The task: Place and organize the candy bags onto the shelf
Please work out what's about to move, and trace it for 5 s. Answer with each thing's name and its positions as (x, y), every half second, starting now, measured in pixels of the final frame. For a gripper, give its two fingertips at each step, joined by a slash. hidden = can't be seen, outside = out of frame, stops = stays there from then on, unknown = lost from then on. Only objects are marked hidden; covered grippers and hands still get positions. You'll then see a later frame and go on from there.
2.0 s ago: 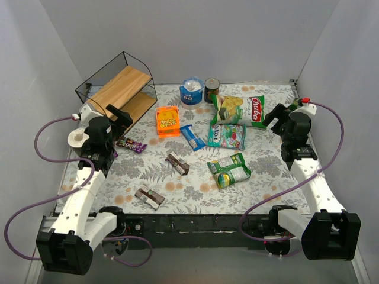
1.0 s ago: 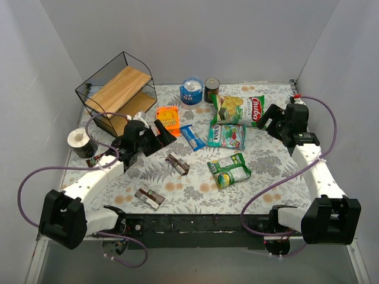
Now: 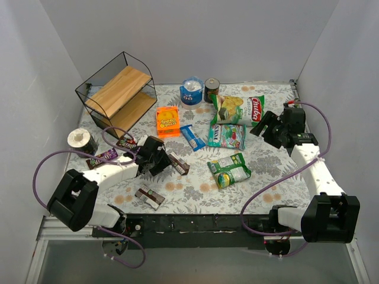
brown candy bag: (178, 163) (178, 163) (178, 163) (176, 159) (176, 149) (168, 118) (155, 92) (144, 77) (136, 75) stops
robot's left gripper: (163, 169)/(171, 163) (169, 167)/(178, 161) (173, 165)/(173, 165) (171, 161)/(172, 161) (173, 148)/(174, 148) (168, 112)/(169, 112) (154, 84)/(155, 83) (141, 73)/(142, 72) (131, 70)/(131, 70) (129, 80)/(130, 79) (129, 79)/(129, 78)
robot's right gripper: (251, 131)/(264, 139) (252, 135)/(266, 142) (253, 136)/(266, 143) (253, 136)/(266, 143) (253, 136)/(266, 143) (251, 133)/(266, 143) (249, 124)/(265, 133) (251, 122)/(268, 130) (253, 121)/(270, 128) stops

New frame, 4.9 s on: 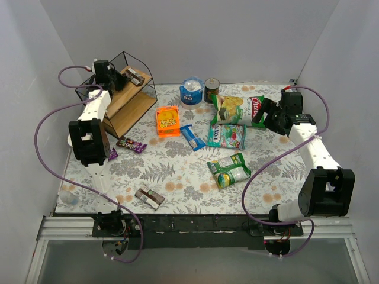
brown candy bag: (150, 197) (150, 197) (150, 197) (150, 197) (150, 197) (150, 197) (151, 196) (158, 190) stops
robot's left gripper: (129, 79)/(129, 79) (129, 79)/(130, 75) (126, 81)/(130, 73) (126, 84)/(138, 71) (125, 154)/(141, 140) (127, 193)/(143, 177) (139, 200)/(152, 183) (151, 176)/(162, 162) (146, 176)/(156, 167) (149, 189)/(157, 181) (153, 192)/(158, 186)
robot's right gripper: (253, 121)/(270, 128) (255, 120)/(272, 128) (256, 119)/(273, 127) (248, 118)/(264, 125) (184, 162)/(197, 155) (179, 169)/(193, 161) (191, 161)/(206, 156) (196, 154)/(212, 151) (201, 150)/(216, 149) (207, 142)/(222, 144) (214, 138)/(228, 141)

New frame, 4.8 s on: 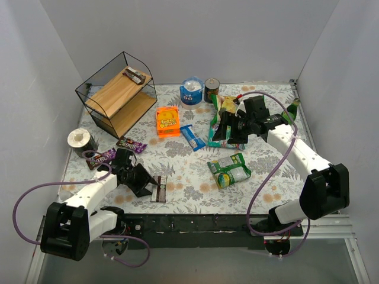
brown candy bag: (159, 189) (161, 187) (163, 186) (163, 174) (164, 162) (157, 126) (143, 88) (128, 81) (125, 84) stops
robot's left gripper: (152, 193)/(158, 185) (156, 191)/(160, 186) (153, 184)/(157, 179) (159, 184)/(160, 183) (159, 171)/(160, 171) (164, 131)/(165, 130) (140, 81)/(141, 81) (120, 76)/(120, 75) (118, 84)/(118, 83) (119, 86)/(119, 86) (120, 87)/(120, 86)
robot's right gripper: (213, 139)/(227, 142) (214, 139)/(227, 141) (215, 142)/(228, 144) (216, 141)/(229, 143) (218, 140)/(231, 142) (220, 137)/(234, 140) (222, 136)/(236, 139) (225, 135)/(238, 139) (227, 134)/(241, 138) stops

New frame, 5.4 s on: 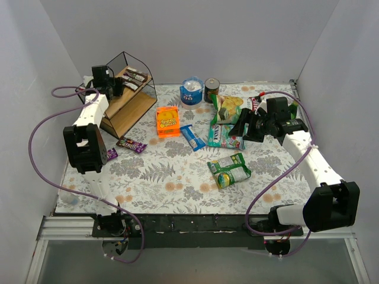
purple M&M's bag: (131, 144) (131, 144) (131, 144) (131, 144) (131, 144) (131, 144) (131, 144) (132, 145) (132, 145) (133, 147) (139, 141)
robot's left gripper: (123, 87)/(124, 82) (122, 92)/(123, 74) (111, 73)/(116, 52) (132, 96)/(142, 80) (134, 153)/(142, 134) (130, 166)/(133, 149) (129, 159)/(131, 147) (129, 153)/(131, 146) (130, 151)/(131, 148) (129, 152)/(130, 151) (138, 144)/(138, 144)

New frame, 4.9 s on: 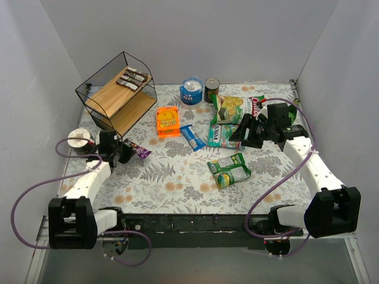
purple M&M's bag: (137, 149) (143, 119) (134, 86) (117, 90) stops
robot's left gripper: (134, 152)/(135, 151) (141, 124)/(141, 123) (131, 87)/(131, 86) (116, 92)/(116, 92) (117, 93)/(117, 93) (117, 91)/(117, 91) (114, 93)/(118, 87) (108, 89)/(116, 74) (73, 114)/(85, 92) (89, 167)/(97, 145) (103, 168)/(114, 149)

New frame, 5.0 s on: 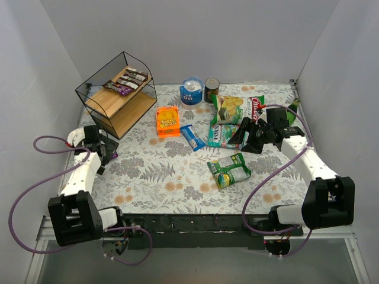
purple M&M's bag: (102, 158) (102, 158) (101, 157) (101, 157) (103, 158) (128, 164) (148, 171) stops
robot's left gripper: (103, 168)/(114, 149) (96, 164)/(109, 147) (93, 163)/(105, 147) (94, 156)/(99, 146) (100, 155)/(103, 147) (128, 160)/(132, 153) (149, 168)/(155, 162) (146, 167)/(153, 158) (141, 188)/(147, 178) (147, 180)/(150, 173) (147, 176)/(149, 172)
robot's right gripper: (229, 142)/(241, 149) (229, 142)/(241, 149) (229, 141)/(241, 149) (229, 141)/(240, 149) (229, 141)/(240, 149) (228, 143)/(240, 151) (229, 146)/(240, 153) (219, 148)/(232, 151) (197, 160)/(208, 159) stops

